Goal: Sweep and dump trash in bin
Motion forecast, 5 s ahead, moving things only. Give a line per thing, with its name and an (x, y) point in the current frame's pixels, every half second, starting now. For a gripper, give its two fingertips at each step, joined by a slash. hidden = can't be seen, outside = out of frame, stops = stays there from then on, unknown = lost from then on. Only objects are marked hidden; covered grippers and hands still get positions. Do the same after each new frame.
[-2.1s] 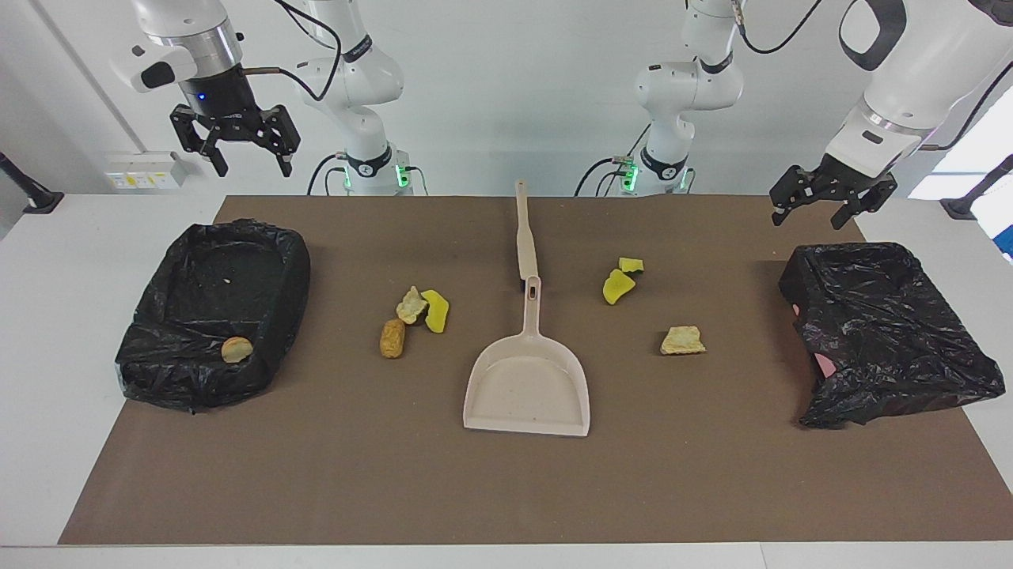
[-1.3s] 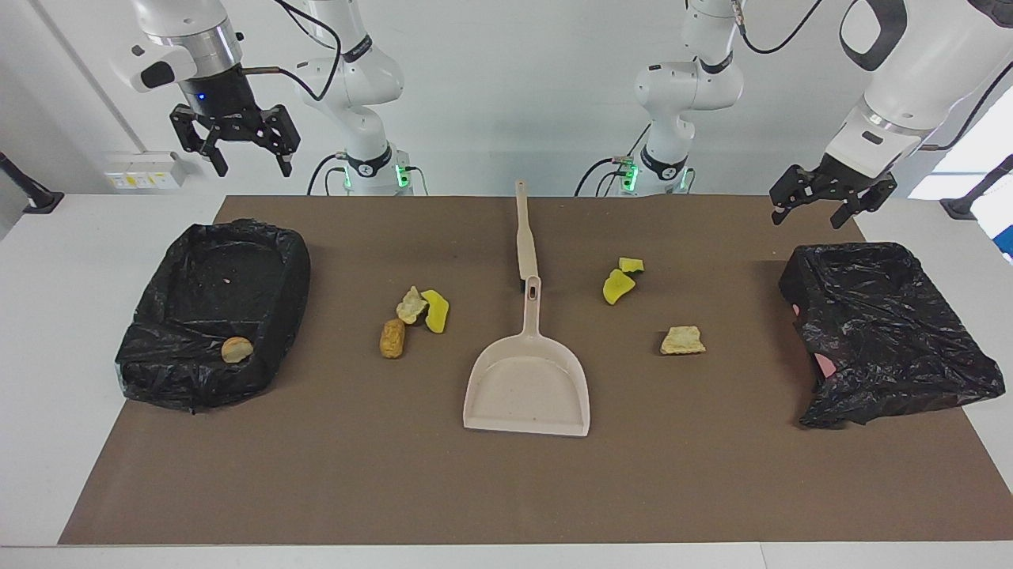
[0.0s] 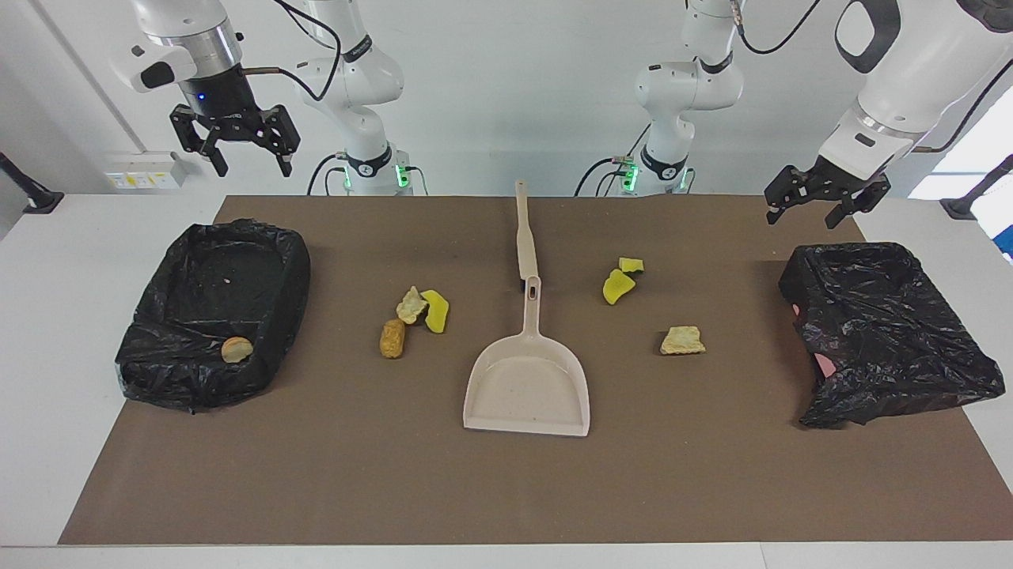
beige hand brush: (526, 240) (526, 240) (526, 240) (526, 240) (526, 240) (526, 240) (526, 240) (526, 240) (516, 248) (567, 252) (628, 247)
robot's left gripper: (774, 220)/(829, 223) (767, 219)/(821, 224) (746, 216)/(800, 223) (687, 216)/(739, 224) (606, 200)/(653, 212) (542, 202)/(582, 213) (508, 209)/(545, 216) (510, 208)/(527, 211) (527, 213)/(537, 214) (584, 210)/(596, 209) (618, 205)/(628, 199)
robot's right gripper: (226, 172)/(286, 173) (226, 172)/(286, 173) (227, 172)/(286, 173) (227, 172)/(286, 173) (227, 170)/(286, 171) (227, 170)/(286, 170) (230, 173)/(288, 173) (231, 175)/(289, 175) (235, 179)/(292, 178) (242, 182)/(299, 181) (357, 232)/(409, 233)

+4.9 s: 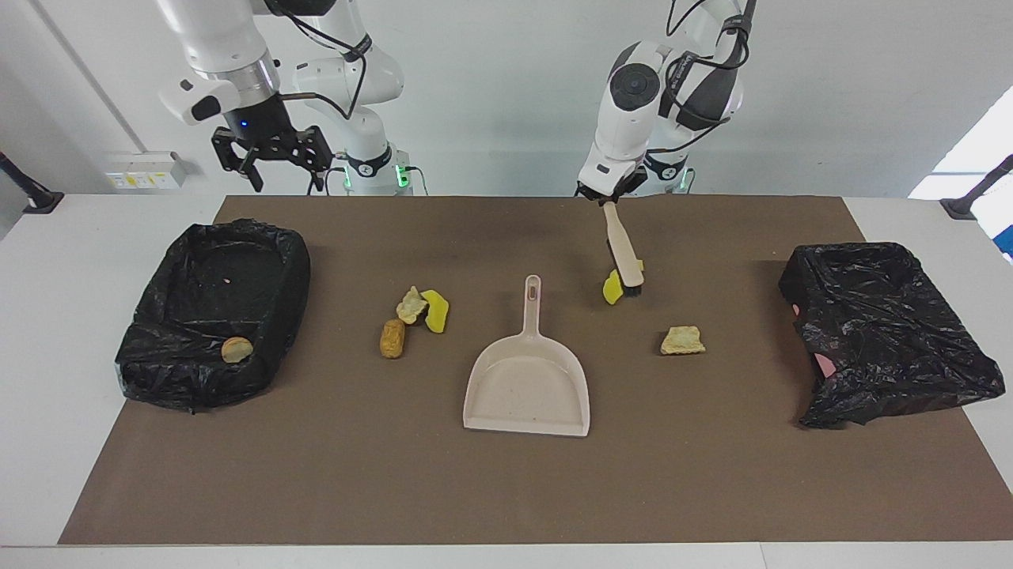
beige hand brush: (624, 248) (660, 238) (664, 255) (676, 270) (718, 279) (758, 291) (755, 303) (708, 326) (676, 314) (635, 297) (594, 265)
beige dustpan: (527, 376) (527, 376) (527, 376) (528, 376) (535, 368) (537, 333) (528, 292) (527, 265) stops
yellow sponge chunk: (617, 286) (617, 286) (617, 286) (617, 286) (617, 286) (617, 286) (617, 286) (617, 286) (617, 285) (607, 275) (569, 244)
large pale bread-like chunk: (682, 340) (682, 340) (682, 340) (682, 340) (682, 340) (682, 340) (682, 340) (674, 336) (644, 322) (606, 301) (558, 268)
robot's left gripper: (616, 204)/(626, 199) (615, 212)/(622, 204) (623, 237)/(628, 229) (634, 247)/(640, 239) (687, 248)/(696, 242) (737, 253)/(748, 250) (732, 285)/(743, 287) (684, 284)/(696, 287) (664, 270)/(675, 273) (628, 248)/(638, 253) (599, 220)/(609, 225)
robot's right gripper: (341, 222)/(394, 223) (454, 295)/(501, 298) (504, 301)/(547, 300) (514, 310)/(543, 308) (518, 314)/(533, 311) (469, 273)/(481, 263) (457, 255)/(461, 243) (473, 255)/(474, 243) stops

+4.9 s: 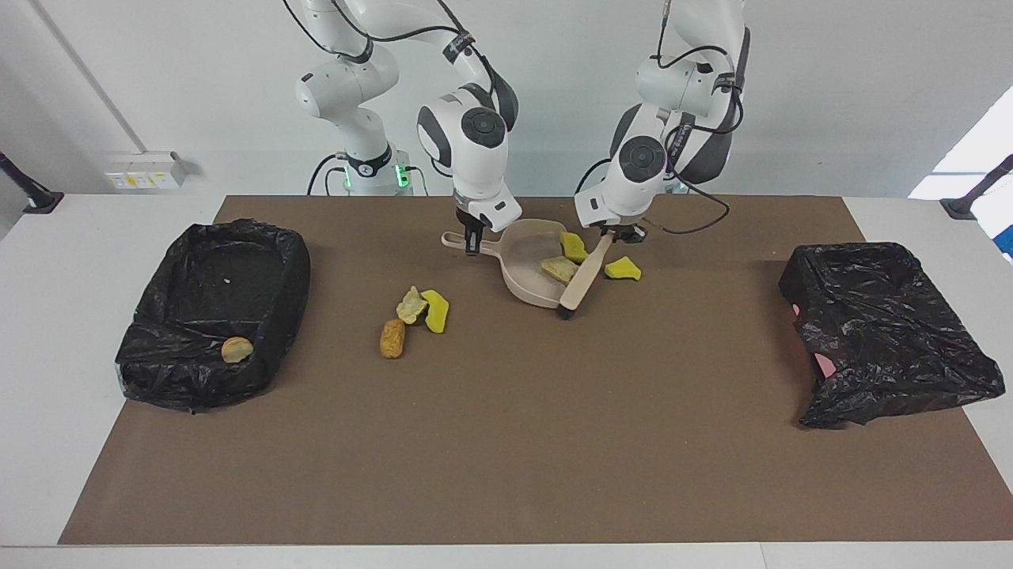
beige hand brush: (586, 272) (616, 249) (663, 244) (610, 248) (564, 239) (606, 253) (619, 258) (578, 244) (554, 239) stops
beige dustpan: (530, 261) (530, 261) (530, 259) (529, 257) (525, 255) (511, 253) (460, 250) (343, 245) (213, 259) (176, 250) (176, 242)
yellow sponge chunk: (573, 245) (559, 241) (557, 239) (549, 235) (529, 230) (518, 229) (473, 225) (368, 217) (250, 237) (238, 247) (229, 253)
small yellow sponge piece: (622, 269) (622, 269) (622, 269) (587, 262) (529, 249) (531, 247) (491, 244) (378, 240) (255, 262) (260, 275) (263, 281)
large pale bread-like chunk: (559, 269) (556, 267) (556, 266) (546, 265) (524, 265) (514, 259) (463, 252) (342, 247) (223, 261) (225, 280) (226, 292)
robot's left gripper: (597, 228)/(607, 234) (611, 202)/(623, 202) (645, 205)/(655, 203) (593, 218)/(603, 217) (543, 202)/(553, 203) (586, 217)/(597, 217) (610, 225)/(620, 224) (560, 210)/(571, 209) (537, 204)/(547, 203) (533, 210)/(560, 207) (576, 253)/(612, 243)
robot's right gripper: (472, 254)/(473, 242) (472, 254)/(473, 242) (473, 254)/(473, 242) (471, 253)/(471, 242) (470, 253)/(471, 242) (464, 250)/(465, 239) (413, 232)/(417, 220) (266, 214)/(276, 202) (128, 212)/(142, 202) (80, 210)/(88, 196) (63, 204)/(67, 189)

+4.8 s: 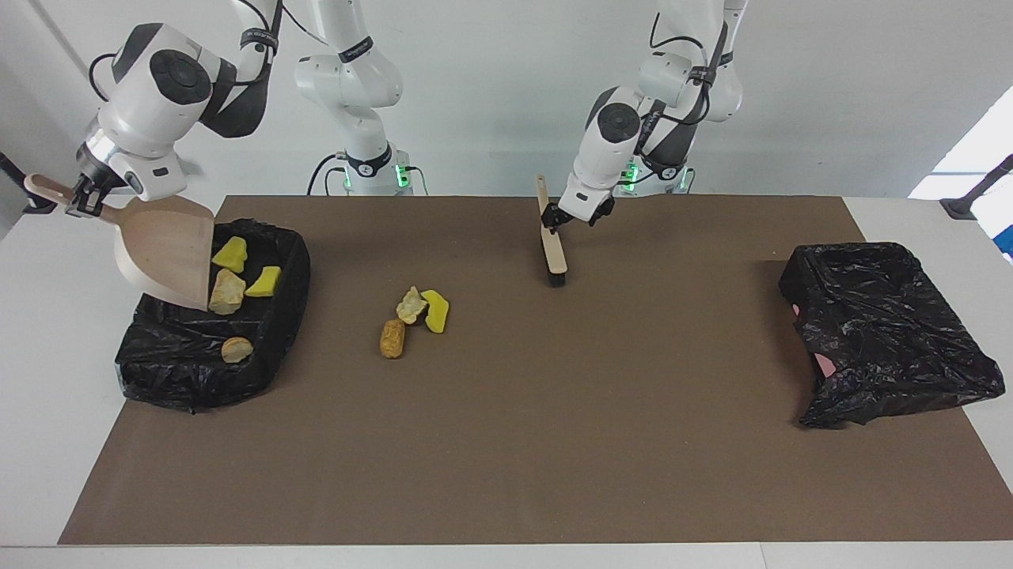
beige dustpan: (155, 245) (202, 239) (248, 233) (377, 281) (496, 339) (554, 371) (550, 378) stops
robot's left gripper: (552, 232)/(587, 225) (606, 273)/(645, 266) (691, 265)/(737, 267) (758, 225)/(810, 229) (758, 227)/(810, 231) (758, 226)/(810, 231) (759, 226)/(811, 231) (755, 226)/(808, 231) (739, 238)/(792, 245) (674, 280)/(726, 290) (583, 309)/(630, 319)
robot's right gripper: (73, 211)/(77, 196) (49, 171)/(56, 156) (182, 160)/(196, 152) (333, 207)/(350, 203) (500, 273)/(516, 273) (545, 305)/(560, 305) (541, 313)/(556, 313) (521, 307)/(560, 306) (502, 222)/(548, 219) (513, 186)/(552, 180) (528, 206)/(564, 200)

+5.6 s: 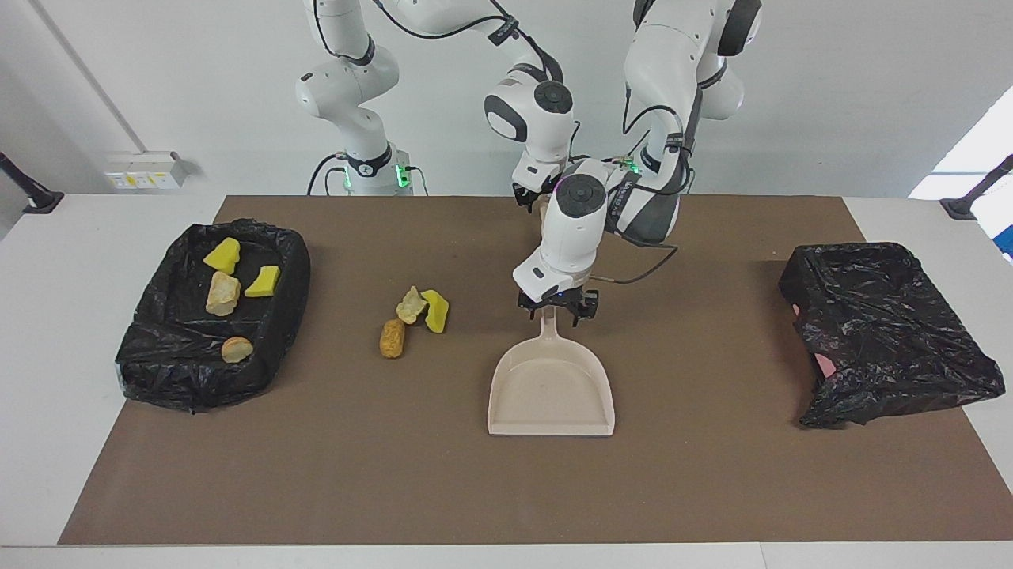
beige hand brush: (551, 239) (544, 234) (505, 225) (421, 236) (378, 279) (394, 285) (431, 279) (481, 266) (410, 266) (361, 314) (430, 302)
beige dustpan: (551, 379) (541, 377) (556, 381) (575, 359) (573, 329) (550, 302) (526, 283) (524, 290) (527, 299) stops
small pale bread-like scrap: (411, 305) (411, 305) (411, 305) (411, 305) (411, 305) (426, 305) (455, 303) (514, 293) (514, 301) stops
yellow and green sponge piece: (435, 310) (435, 310) (435, 310) (435, 310) (435, 310) (448, 304) (474, 297) (535, 290) (538, 298) stops
orange-brown nugget: (393, 338) (393, 338) (393, 338) (393, 338) (393, 338) (399, 339) (405, 340) (405, 340) (405, 340) (409, 339) (465, 324)
robot's left gripper: (532, 316)/(573, 323) (534, 315)/(550, 316) (545, 316)/(561, 317) (597, 293)/(612, 299) (626, 277)/(636, 287) (600, 263)/(605, 275) (580, 258)/(584, 270) (577, 266)/(581, 277) stops
robot's right gripper: (530, 210)/(555, 206) (531, 205)/(541, 204) (497, 187)/(507, 187) (421, 190)/(433, 190) (362, 245)/(374, 246) (388, 245)/(399, 245) (418, 252)/(428, 250) (477, 230)/(487, 227) (394, 228)/(406, 226) (339, 277)/(350, 275) (416, 263)/(426, 259)

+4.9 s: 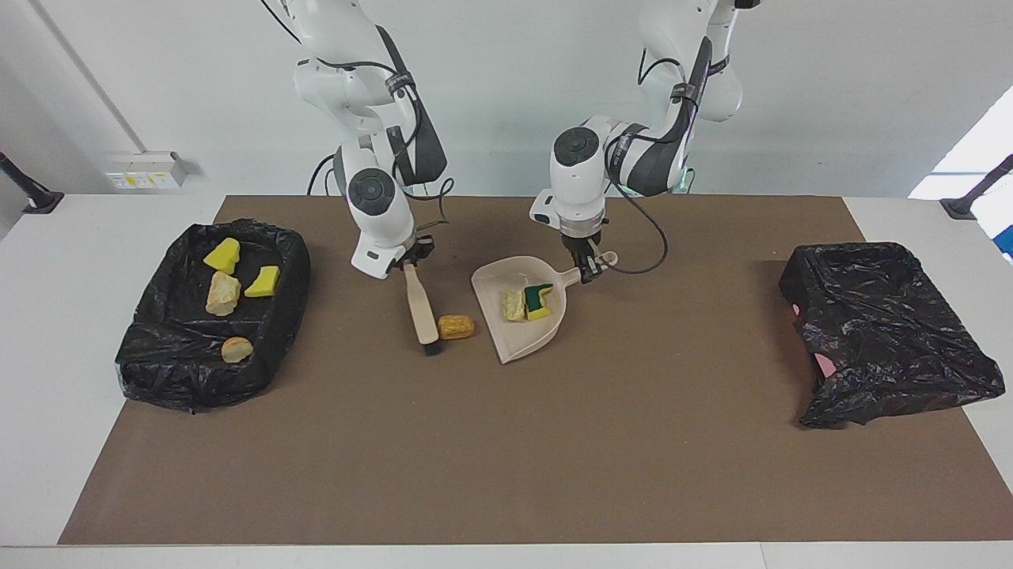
beige hand brush: (421, 305) (468, 287) (457, 258) (463, 226) (489, 224) (497, 237) (496, 244) (494, 253) stops
beige dustpan: (524, 303) (524, 307) (532, 316) (572, 327) (669, 320) (786, 297) (888, 262) (905, 279) (916, 297) (939, 286) (961, 265)
small pale bread-like scrap: (514, 305) (522, 312) (538, 325) (582, 336) (681, 331) (800, 309) (902, 273) (917, 289) (914, 310) (900, 319) (879, 326)
yellow and green sponge piece: (537, 300) (537, 301) (546, 309) (586, 319) (681, 311) (796, 288) (896, 256) (914, 270) (920, 286) (907, 292) (879, 296)
orange-brown nugget: (456, 327) (499, 320) (515, 333) (556, 347) (654, 342) (773, 320) (875, 284) (889, 301) (890, 325) (884, 339) (873, 350)
robot's left gripper: (579, 271)/(585, 282) (577, 279)/(582, 289) (579, 289)/(585, 299) (628, 300)/(635, 312) (736, 301)/(745, 315) (864, 272)/(875, 287) (970, 240)/(981, 254) (994, 252)/(1004, 265) (1001, 257)/outside outside outside
robot's right gripper: (404, 267)/(414, 263) (465, 245)/(474, 241) (440, 217)/(451, 216) (448, 178)/(459, 177) (501, 191)/(511, 191) (490, 203)/(500, 203) (490, 210)/(500, 210) (490, 218)/(500, 218) (489, 220)/(504, 219) (473, 231)/(513, 229) (417, 217)/(463, 216)

